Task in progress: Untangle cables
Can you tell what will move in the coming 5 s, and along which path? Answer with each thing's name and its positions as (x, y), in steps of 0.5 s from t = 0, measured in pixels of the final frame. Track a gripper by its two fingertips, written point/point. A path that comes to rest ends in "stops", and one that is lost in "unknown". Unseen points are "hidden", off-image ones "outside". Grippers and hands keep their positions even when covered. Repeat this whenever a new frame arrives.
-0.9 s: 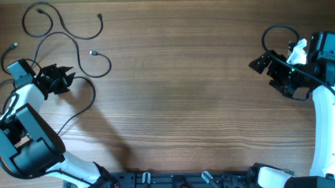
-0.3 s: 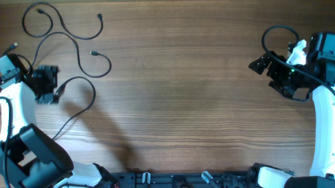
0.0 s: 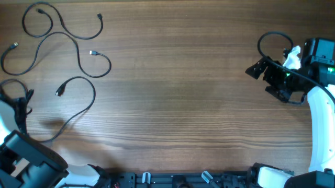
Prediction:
robot's left gripper: (22, 136)/(22, 111) (36, 148)/(34, 125) (41, 137)/(40, 128) (49, 134)/(47, 116) (88, 68)/(107, 53) (100, 68)/(124, 57) stops
robot's right gripper: (247, 71)/(266, 88) (248, 69)/(266, 86) (248, 69)/(266, 86) (248, 70)/(266, 87) (241, 65)/(257, 82) (252, 90)/(276, 98) (260, 114)/(289, 122) (261, 107)/(292, 113) (245, 101)/(274, 96) (242, 96)/(269, 93) (244, 95)/(271, 95)

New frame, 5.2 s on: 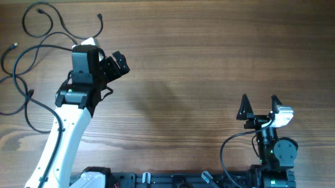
robot's left gripper: (100, 68)/(124, 57) (100, 68)/(124, 57) (100, 68)/(124, 57) (100, 68)/(124, 57) (99, 76)/(123, 65) (91, 87)/(117, 81) (78, 103)/(103, 94) (75, 105)/(100, 96) (76, 101)/(100, 94) (83, 103)/(107, 96) (83, 102)/(107, 96)

